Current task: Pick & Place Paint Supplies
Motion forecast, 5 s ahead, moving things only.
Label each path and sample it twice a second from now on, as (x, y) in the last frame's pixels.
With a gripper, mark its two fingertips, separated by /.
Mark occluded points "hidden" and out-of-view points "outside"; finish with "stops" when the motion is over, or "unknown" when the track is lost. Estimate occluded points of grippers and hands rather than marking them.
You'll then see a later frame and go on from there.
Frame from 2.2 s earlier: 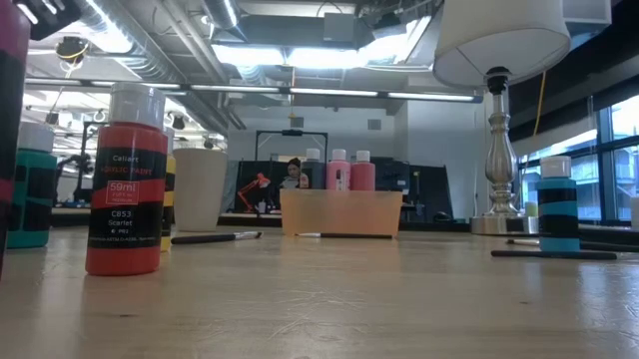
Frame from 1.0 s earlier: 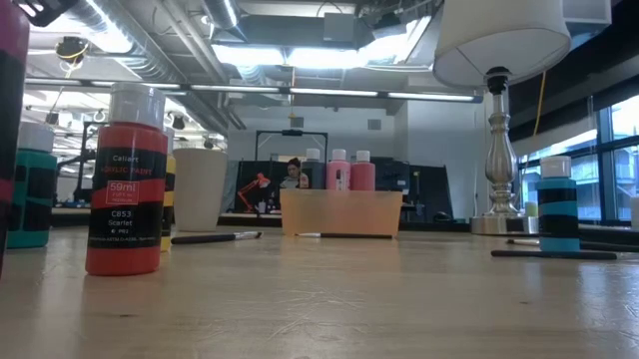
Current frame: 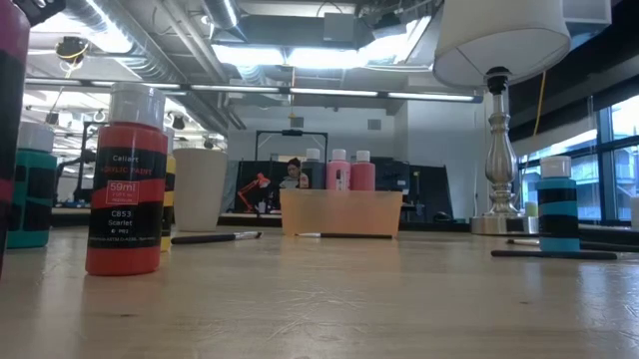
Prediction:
robot's left gripper: outside outside outside (15, 56)/outside (37, 86)/outside (29, 136)/outside (27, 148)/outside (42, 143)/outside (14, 161)/outside (26, 186)/outside (47, 198)/outside

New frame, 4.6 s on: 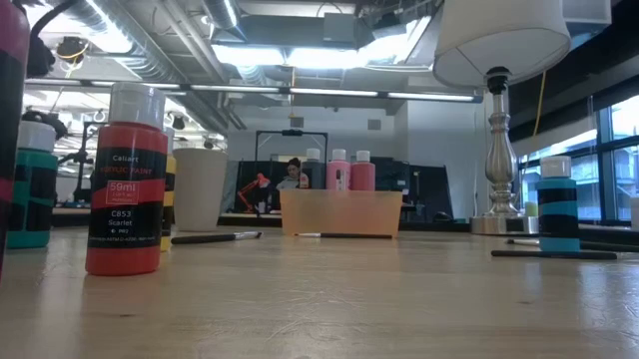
green paint bottle: (31, 185) (31, 185) (33, 185) (34, 185) (36, 185) (39, 181) (38, 172) (40, 126) hidden hidden hidden
robot's left gripper: (26, 193)/outside (54, 194)/outside (66, 185)/(14, 176) (66, 195)/(13, 184) (64, 195)/(14, 189) (62, 195)/(32, 191) (57, 185)/(27, 179) (54, 150)/(24, 144) (84, 23)/outside outside outside

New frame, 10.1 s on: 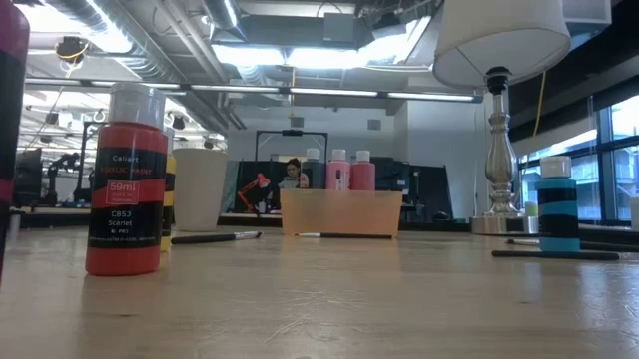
green paint bottle: hidden hidden hidden (350, 2) (346, 74) (335, 122) (319, 155) (310, 175) (302, 178) (297, 182) (294, 193)
robot's right gripper: outside outside outside outside (330, 65)/(337, 72) (318, 98)/(324, 105) (301, 133)/(307, 139) (295, 161)/(302, 166) (285, 156)/(290, 161) (282, 160)/(285, 165) (277, 172)/(280, 178)

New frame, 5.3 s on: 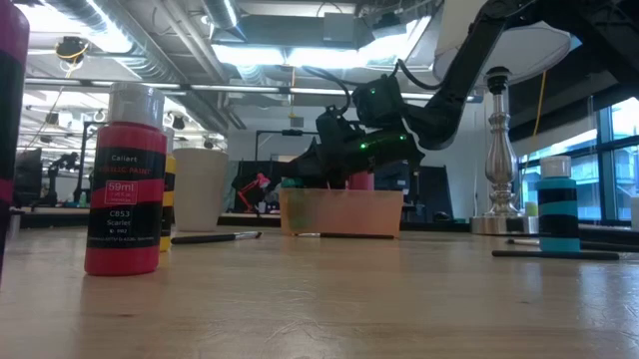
green paint bottle: (294, 197) (294, 199) (294, 199) (297, 200) (307, 200) stops
robot's right gripper: (277, 172)/(280, 178) (277, 175)/(281, 181) (275, 175)/(279, 180) (273, 175)/(279, 181) (271, 172)/(279, 180) (273, 127)/(279, 135) (306, 19)/(308, 36) outside (475, 94)/(486, 114) (500, 149)/(517, 160) (500, 201)/(509, 205)

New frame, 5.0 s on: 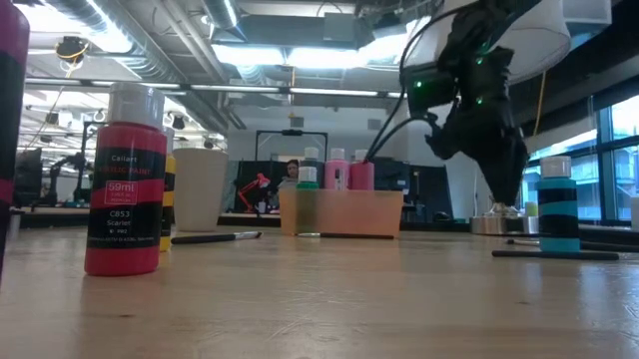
robot's right gripper: (500, 201)/(509, 205) (490, 211)/(498, 214) (502, 220)/(509, 222) (496, 222)/(503, 223) (504, 222)/(509, 222) (512, 236)/(517, 235) (501, 237)/(507, 236) (513, 246)/(518, 244) (510, 246)/(516, 244) (509, 247)/(514, 245) (503, 247)/(509, 246)

